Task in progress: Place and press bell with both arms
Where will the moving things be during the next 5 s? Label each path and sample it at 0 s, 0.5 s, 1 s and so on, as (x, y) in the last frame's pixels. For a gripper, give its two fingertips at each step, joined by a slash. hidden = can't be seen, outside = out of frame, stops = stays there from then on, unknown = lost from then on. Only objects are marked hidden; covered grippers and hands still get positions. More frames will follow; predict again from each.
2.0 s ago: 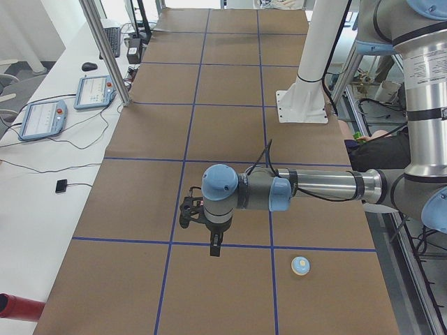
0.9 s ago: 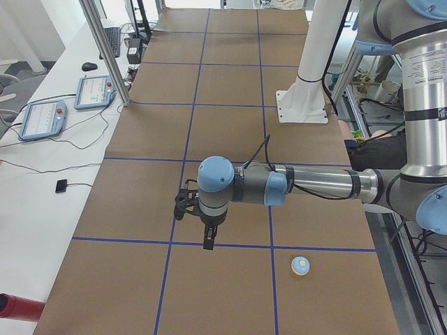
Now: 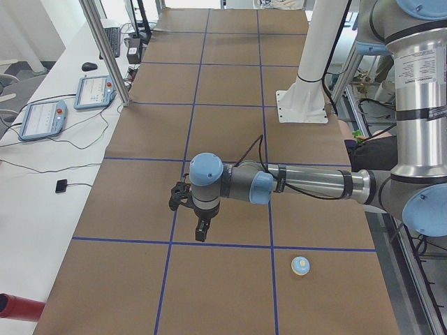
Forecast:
robot's left gripper: (203, 238)/(211, 214) (226, 247)/(232, 225) (259, 263)/(263, 240) (280, 270)/(283, 246) (294, 274)/(298, 251) (298, 277)/(301, 254) stops

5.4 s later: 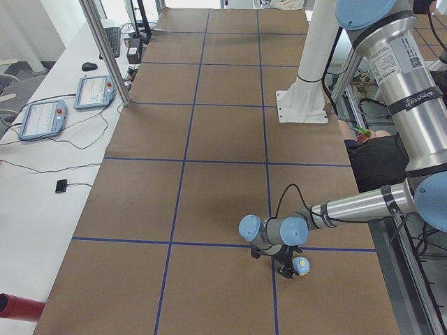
small blue bell: (300, 265) (300, 259) (299, 253) (288, 239) (255, 207) (223, 176) (207, 147) (201, 120) (203, 106) (205, 103) (206, 104)
robot's left gripper: (297, 274)/(301, 253) (300, 272)/(303, 257) (300, 267)/(303, 252) (289, 250)/(292, 236) (249, 222)/(252, 209) (217, 183)/(220, 171) (201, 146)/(203, 137) (199, 120)/(199, 112) (202, 108)/(202, 101) stops

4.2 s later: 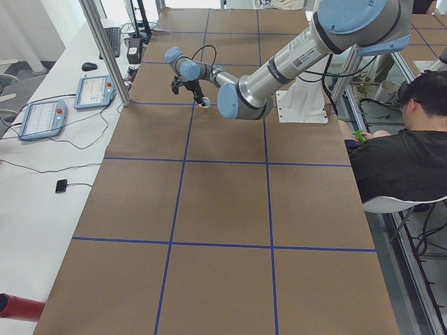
robot's left gripper: (205, 106)/(204, 100) (207, 107)/(206, 100) (204, 110)/(204, 100) (197, 103)/(196, 92) (183, 107)/(183, 94) (175, 138)/(180, 124) (162, 174)/(174, 157) (172, 213)/(184, 192) (199, 249)/(208, 224) (206, 253)/(213, 227) (206, 253)/(213, 227)
robot's right gripper: (226, 6)/(225, 1) (226, 6)/(225, 1) (226, 6)/(225, 1) (226, 6)/(224, 1) (224, 5)/(222, 1) (214, 7)/(212, 3) (208, 28)/(207, 24) (208, 55)/(208, 49) (202, 70)/(203, 62) (200, 91)/(202, 84) (202, 99)/(202, 97)

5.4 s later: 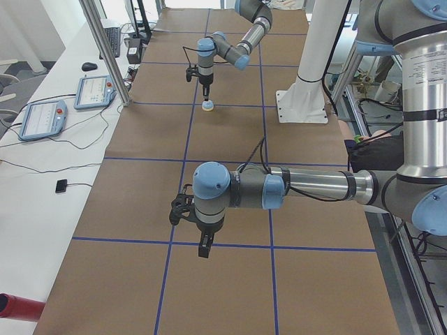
robot's left gripper: (206, 253)/(213, 226) (206, 252)/(213, 226) (206, 252)/(213, 226) (207, 253)/(213, 227) (205, 249)/(209, 222) (209, 245)/(212, 219) (216, 241)/(221, 215) (218, 242)/(222, 216) (217, 240)/(221, 214) stops
robot's right gripper: (204, 100)/(204, 100) (206, 102)/(206, 102) (206, 101)/(206, 101) (200, 94)/(200, 93) (191, 73)/(193, 67) (191, 42)/(190, 35) (199, 18)/(197, 12) (213, 8)/(211, 2) (226, 5)/outside stops

